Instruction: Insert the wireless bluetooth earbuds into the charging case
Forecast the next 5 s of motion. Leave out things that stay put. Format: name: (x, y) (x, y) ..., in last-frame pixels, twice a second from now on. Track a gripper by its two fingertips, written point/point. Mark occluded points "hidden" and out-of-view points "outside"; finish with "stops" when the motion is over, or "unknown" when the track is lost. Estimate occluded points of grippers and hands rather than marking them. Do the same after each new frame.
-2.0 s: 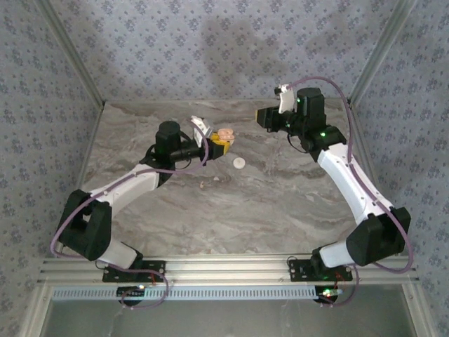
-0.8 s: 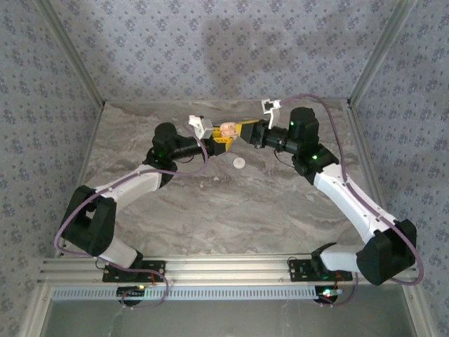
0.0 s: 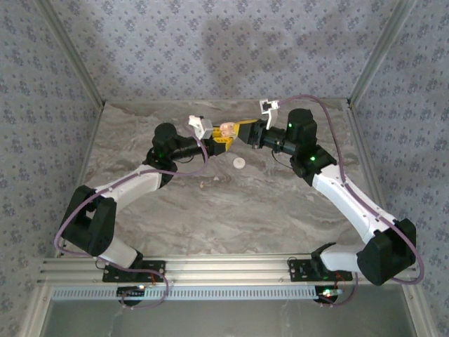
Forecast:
pink charging case: (227, 130) (229, 133) (228, 133) (228, 133) (229, 133) (228, 133) (227, 132) (226, 129) (217, 134) (200, 140) (182, 143)
pink earbud: (230, 129) (232, 132) (231, 132) (231, 132) (230, 132) (230, 133) (229, 133) (229, 131) (220, 136) (203, 141) (184, 144)
robot's left gripper: (230, 134)/(232, 139) (232, 137)/(233, 142) (231, 137)/(232, 141) (231, 136)/(232, 141) (230, 136)/(232, 141) (230, 136)/(232, 141) (230, 136)/(232, 140) (228, 132)/(231, 137) (225, 138)/(227, 143) (193, 148)/(196, 150) (167, 152)/(170, 153)
robot's right gripper: (235, 126)/(238, 125) (236, 128)/(239, 127) (236, 128)/(239, 128) (235, 128)/(239, 127) (234, 129)/(237, 128) (234, 133)/(238, 131) (228, 136)/(237, 132) (231, 136)/(240, 133) (236, 134)/(243, 132) (224, 155)/(233, 154) (204, 171)/(212, 168)

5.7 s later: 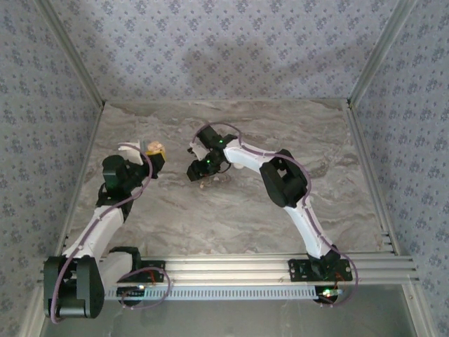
pink charging case: (155, 147) (155, 147) (155, 148) (155, 149) (154, 149) (154, 149) (160, 150) (179, 152) (203, 148) (208, 146) (209, 145)
pink earbud: (158, 148) (158, 148) (158, 149) (158, 150) (157, 150) (157, 150) (163, 151) (183, 153) (206, 149) hidden hidden
robot's left gripper: (159, 152)/(163, 152) (159, 152)/(163, 152) (159, 152)/(163, 153) (159, 153)/(163, 153) (158, 153)/(162, 153) (158, 153)/(162, 153) (159, 153)/(163, 153) (182, 156)/(185, 158) (208, 151)/(210, 155) (213, 148)/(215, 152) (213, 147)/(215, 151)
robot's right gripper: (190, 179)/(198, 177) (196, 187)/(202, 184) (204, 189)/(210, 185) (200, 180)/(207, 176) (200, 188)/(207, 184) (202, 189)/(207, 186) (203, 187)/(206, 185) (214, 158)/(218, 156) (216, 137)/(220, 136) (209, 140)/(213, 138) (208, 141)/(212, 139)

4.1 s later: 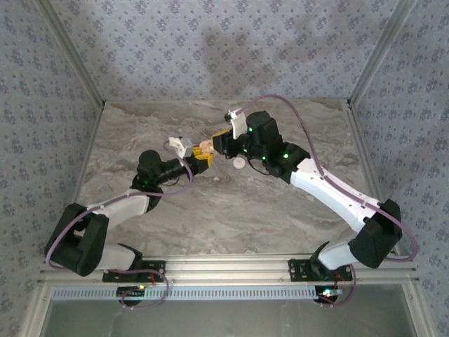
robot's right gripper: (213, 138)/(217, 136) (209, 140)/(213, 138) (208, 141)/(212, 139) (208, 142)/(212, 140) (205, 142)/(209, 140) (204, 142)/(207, 140) (204, 144)/(207, 142) (206, 150)/(209, 146) (208, 154)/(211, 148) (208, 154)/(214, 144) (214, 148)/(223, 136)

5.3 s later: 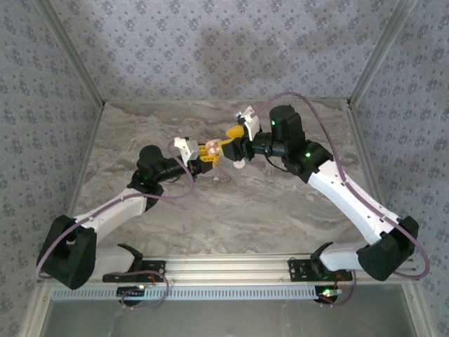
pink charging case: (213, 147) (213, 148) (213, 148) (213, 148) (216, 150) (219, 156) (219, 158) (220, 160) (221, 166) (220, 178) (220, 180)
pink earbud: (216, 150) (215, 150) hidden (216, 150) (219, 152) (222, 159) (222, 161) hidden hidden hidden hidden
pink earbud: (211, 150) (210, 151) (210, 151) (211, 151) (213, 154) (215, 160) (215, 161) hidden hidden hidden hidden
robot's left gripper: (216, 151)/(218, 156) (216, 152)/(218, 156) (216, 152)/(218, 156) (216, 151)/(218, 156) (218, 154)/(220, 159) (220, 160)/(221, 165) (220, 161)/(221, 166) (221, 156)/(222, 161) (220, 171)/(223, 172) (218, 180)/(223, 179) (206, 181)/(217, 178)
robot's right gripper: (219, 145)/(227, 135) (215, 151)/(219, 147) (214, 150)/(217, 146) (215, 148)/(219, 144) (224, 153)/(233, 137) (225, 169)/(227, 147) (223, 170)/(223, 153) (236, 166)/(239, 153) (251, 162)/(263, 156) (251, 160)/(262, 155) (251, 158)/(263, 153)

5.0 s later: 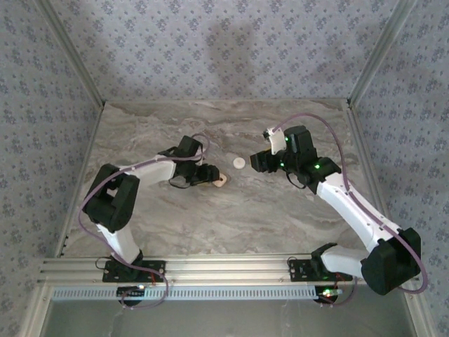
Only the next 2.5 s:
robot's left gripper: (206, 181)/(217, 178) (140, 158)/(165, 152) (115, 184)/(140, 178) (121, 163)/(145, 158) stops
robot's right gripper: (251, 158)/(263, 153) (269, 162)/(293, 157) (293, 163)/(318, 162) (293, 164)/(317, 161) (298, 160)/(322, 160) (298, 160)/(321, 160)

